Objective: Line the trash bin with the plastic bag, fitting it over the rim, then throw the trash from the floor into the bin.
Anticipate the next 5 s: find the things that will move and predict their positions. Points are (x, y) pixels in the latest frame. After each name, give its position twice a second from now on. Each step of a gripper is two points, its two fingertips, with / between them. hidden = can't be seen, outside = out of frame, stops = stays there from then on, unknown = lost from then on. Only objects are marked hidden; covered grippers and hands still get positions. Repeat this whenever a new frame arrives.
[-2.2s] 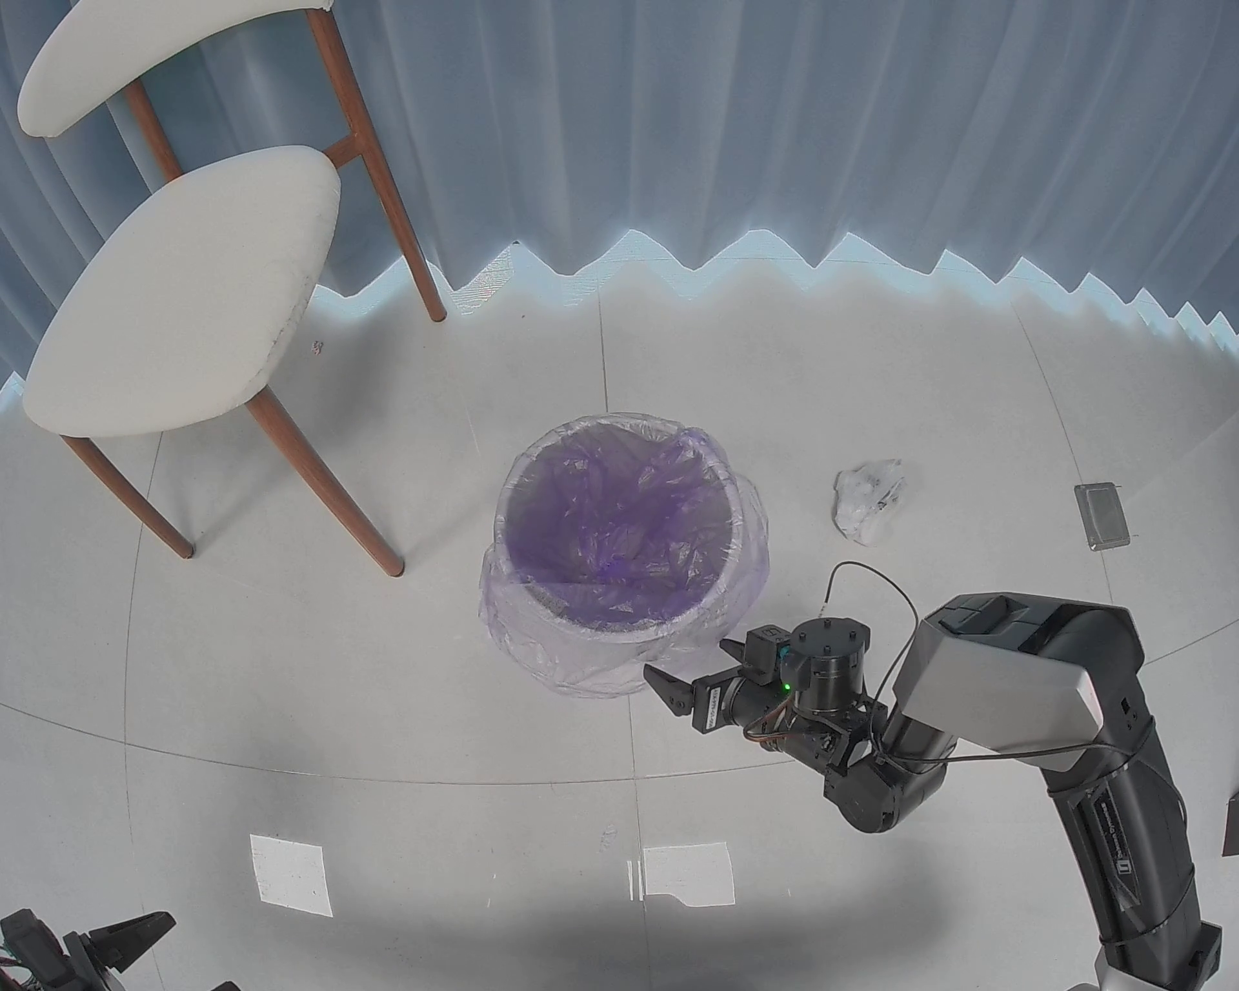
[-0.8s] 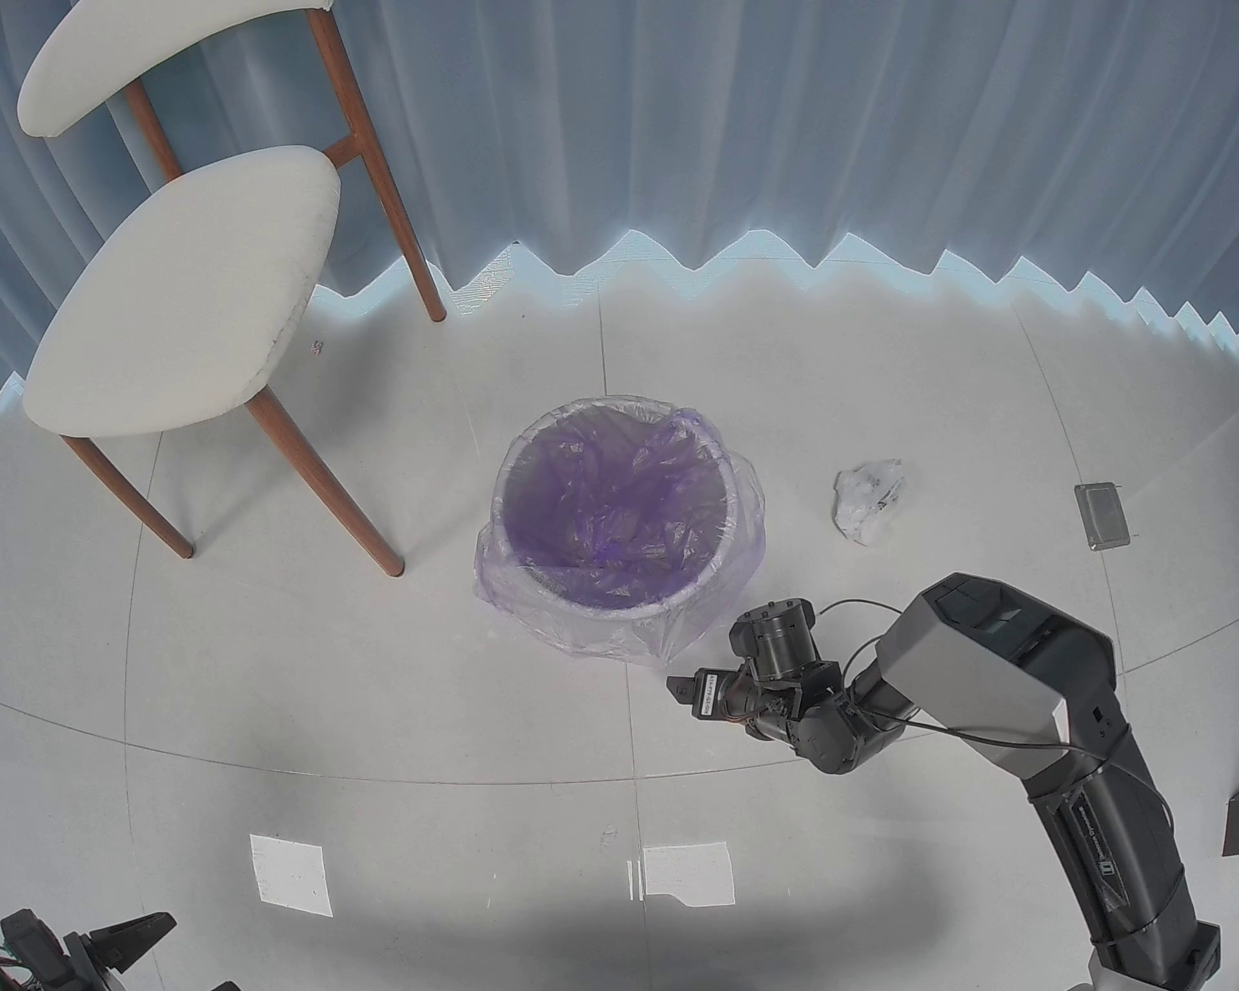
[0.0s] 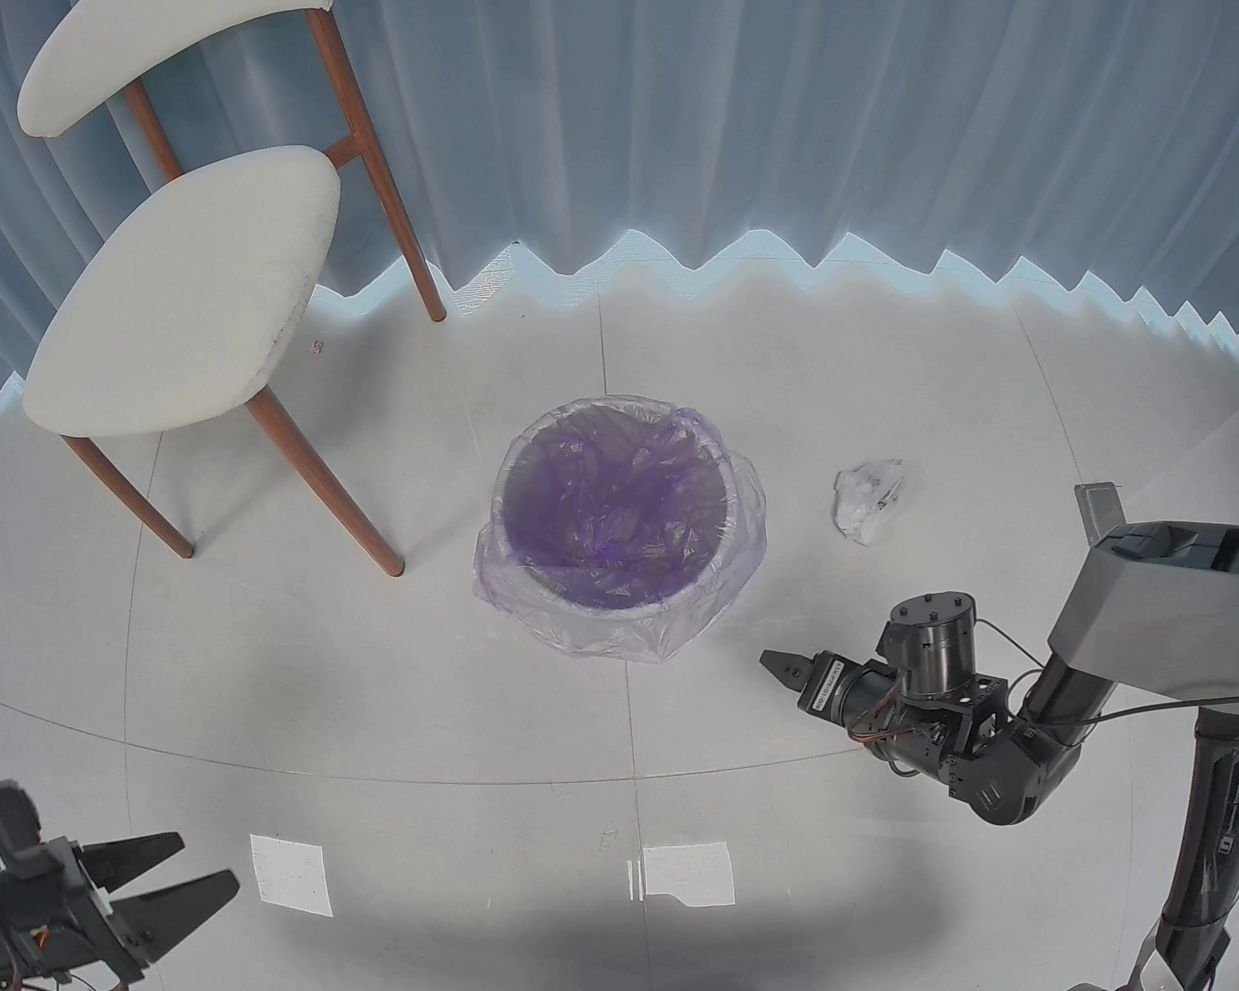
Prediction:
white round trash bin: (614, 511) (614, 511) (614, 511) (614, 511) (614, 511) (614, 511) (614, 511) (614, 511) (614, 511) (614, 535) (615, 596)
purple plastic bag: (619, 528) (619, 528) (619, 528) (619, 528) (619, 528) (621, 527) (623, 526) (623, 530) (623, 534) (624, 556) (625, 610)
crumpled white paper: (867, 499) (867, 499) (867, 499) (867, 499) (867, 499) (867, 499) (867, 499) (867, 499) (867, 499) (871, 516) (879, 559)
robot's left gripper: (177, 836)/(226, 879) (315, 752)/(388, 748) (440, 701)/(513, 688) (487, 683)/(554, 661) (503, 650)/(561, 621) (528, 645)/(531, 643) (540, 667)/(543, 665) (514, 657)/(580, 624) (440, 719)/(515, 686) (286, 628)/(352, 593) (246, 603)/(308, 572)
robot's right gripper: (765, 663)/(837, 692) (806, 627)/(873, 666) (838, 616)/(900, 660) (852, 618)/(910, 664) (851, 621)/(910, 667) (853, 635)/(913, 679) (859, 647)/(917, 689) (866, 649)/(923, 691) (895, 648)/(949, 693) (957, 650)/(1010, 690) (973, 634)/(1030, 662)

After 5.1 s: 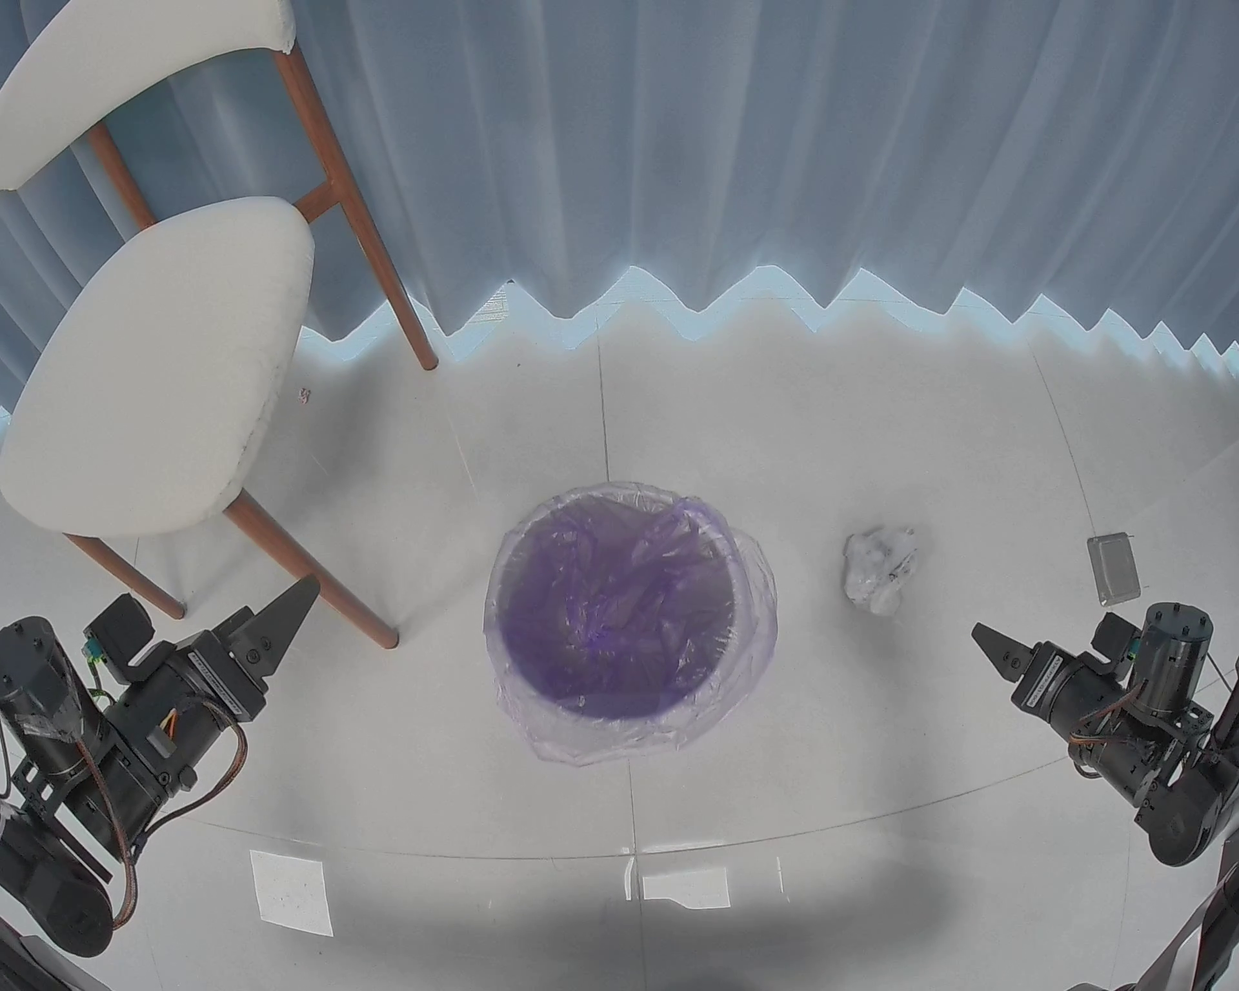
white round trash bin: (616, 608) (617, 655) stops
purple plastic bag: (625, 621) (627, 665) (627, 674) stops
crumpled white paper: (881, 567) (884, 599) stops
robot's left gripper: (247, 609)/(309, 580) (253, 622)/(314, 599) (265, 628)/(327, 604) (268, 660)/(331, 630) (266, 662)/(329, 631) (260, 659)/(322, 627) (255, 667)/(319, 634) (241, 698)/(315, 672) (216, 698)/(290, 669) (181, 690)/(251, 654) (174, 683)/(243, 646)
robot's right gripper: (975, 639)/(1033, 666) (888, 698)/(955, 707) (798, 661)/(865, 675) (747, 666)/(815, 681) (738, 710)/(809, 722) (780, 672)/(849, 699) (841, 640)/(908, 656) (930, 591)/(991, 605) (931, 542)/(993, 549) (908, 550)/(968, 559) (887, 578)/(945, 585)

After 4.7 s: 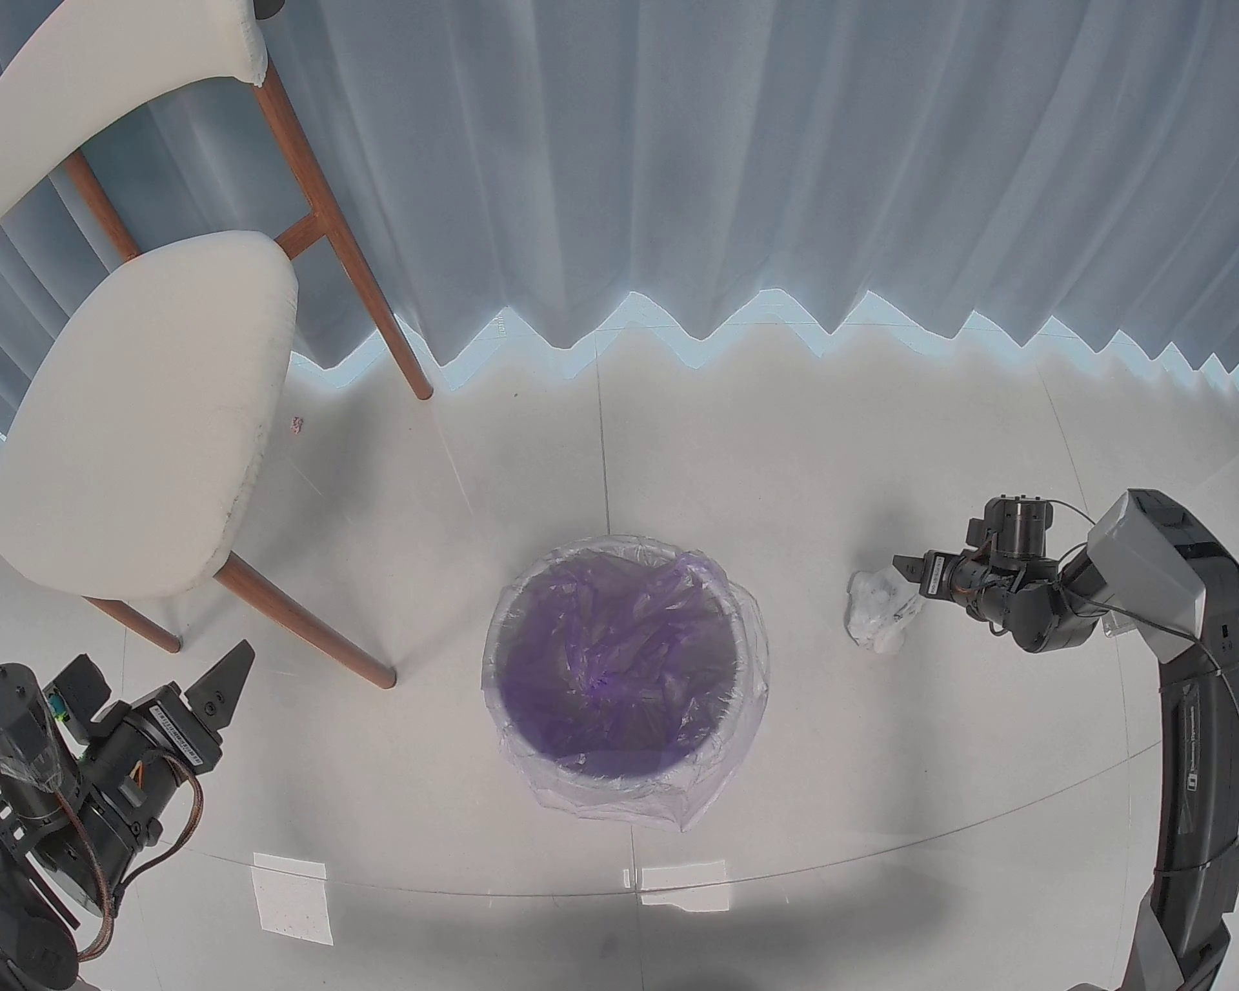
crumpled white paper: (885, 606) (885, 606) (885, 606) (883, 608) (889, 606) (900, 598) (927, 581) (956, 584) (979, 605) (1003, 626) (1015, 643)
robot's left gripper: (175, 684)/(244, 647) (176, 683)/(246, 648) (179, 688)/(250, 654) (178, 688)/(250, 655) (178, 689)/(250, 655) (176, 695)/(249, 662) (173, 697)/(245, 663) (169, 693)/(240, 659) (164, 690)/(234, 655) (92, 656)/(160, 620) (27, 677)/(93, 655)
robot's right gripper: (897, 564)/(956, 572) (883, 581)/(941, 588) (866, 590)/(925, 596) (890, 598)/(895, 598) (895, 596)/(901, 596) (909, 587)/(915, 588) (937, 569)/(943, 569) (967, 572)/(974, 572) (994, 582)/(1001, 582) (1016, 608)/(1023, 607) (1029, 629)/(1035, 627)

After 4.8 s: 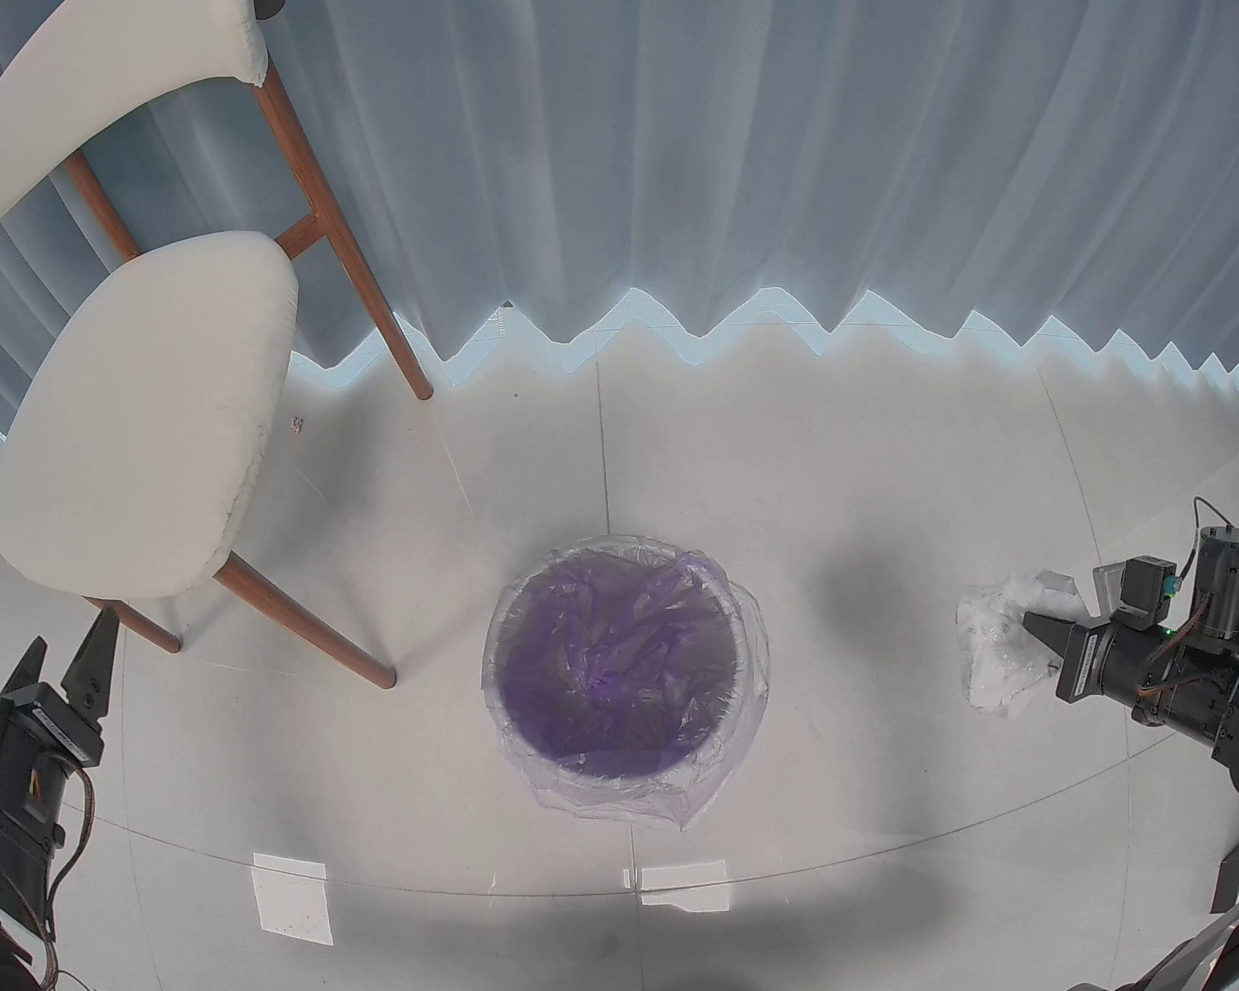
crumpled white paper: (1016, 639) (1013, 650) (946, 668) (882, 679) (829, 667) (782, 645) (732, 627) (683, 619) (649, 623) (618, 631) (614, 660)
robot's left gripper: (39, 641)/(105, 610) (49, 798)/(124, 806) (85, 847)/(180, 906) stops
robot's right gripper: (1027, 626)/(1033, 624) (1020, 636)/(1026, 633) (951, 672)/(958, 667) (892, 676)/(899, 669) (839, 655)/(846, 649) (793, 634)/(801, 628) (744, 614)/(752, 609) (692, 609)/(700, 603) (657, 611)/(665, 606) (628, 621)/(636, 616) (592, 626)/(658, 581)

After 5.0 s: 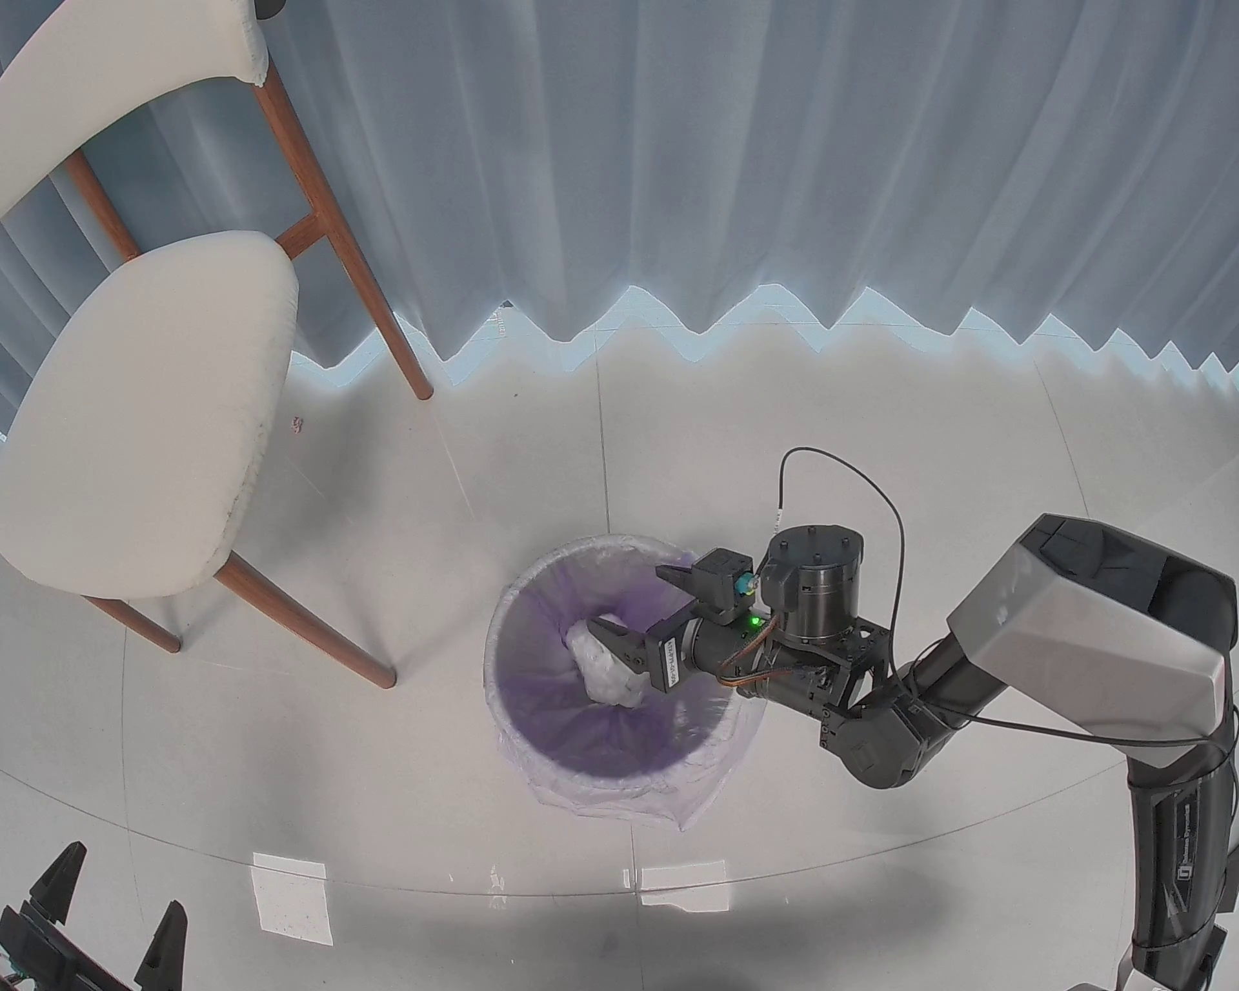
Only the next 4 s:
robot's right gripper: (592, 626)/(658, 581) (662, 638)/(744, 579) (860, 599)/(940, 543) (1005, 601)/(1079, 550) (1080, 651)/(1148, 597) (1102, 755)/(1170, 693) (1099, 892)/(1169, 821) (1148, 854)/(1211, 793) unknown

